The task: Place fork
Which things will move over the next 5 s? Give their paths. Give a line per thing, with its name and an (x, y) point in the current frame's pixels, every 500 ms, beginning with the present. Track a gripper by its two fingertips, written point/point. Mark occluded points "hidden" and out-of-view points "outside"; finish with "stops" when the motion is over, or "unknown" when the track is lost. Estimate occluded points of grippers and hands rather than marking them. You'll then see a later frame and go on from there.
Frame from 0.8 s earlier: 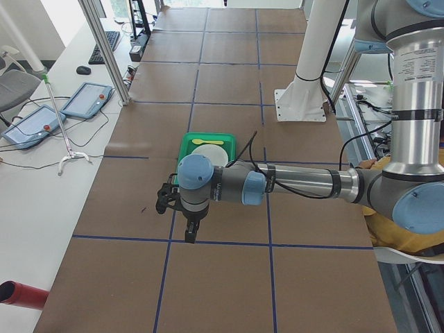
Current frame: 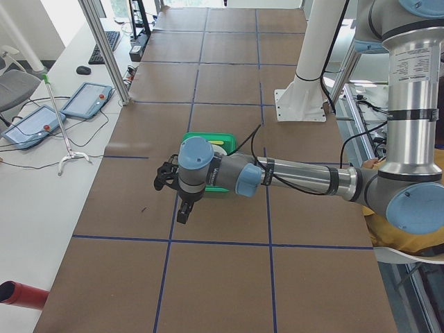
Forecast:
black robot gripper: (180, 223)/(182, 220) (187, 199)/(189, 196) (195, 175)/(196, 172) (201, 171)/(202, 167) (206, 172)/(207, 168) (208, 172)/(209, 168) (210, 172)/(211, 168) (211, 171)/(212, 168) (212, 171)/(213, 168) (211, 169)/(211, 167) (209, 168)/(209, 166)

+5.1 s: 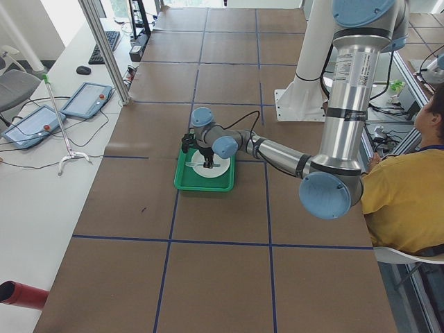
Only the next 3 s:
pale green plastic fork: (203, 164) (198, 172) (195, 178) (197, 181) (198, 183) hidden hidden
black robot gripper: (209, 168)/(209, 166) (205, 175)/(205, 173) (202, 180)/(202, 178) (203, 183)/(203, 180) (203, 185)/(203, 182) (201, 206)/(201, 202) (196, 233)/(197, 229)

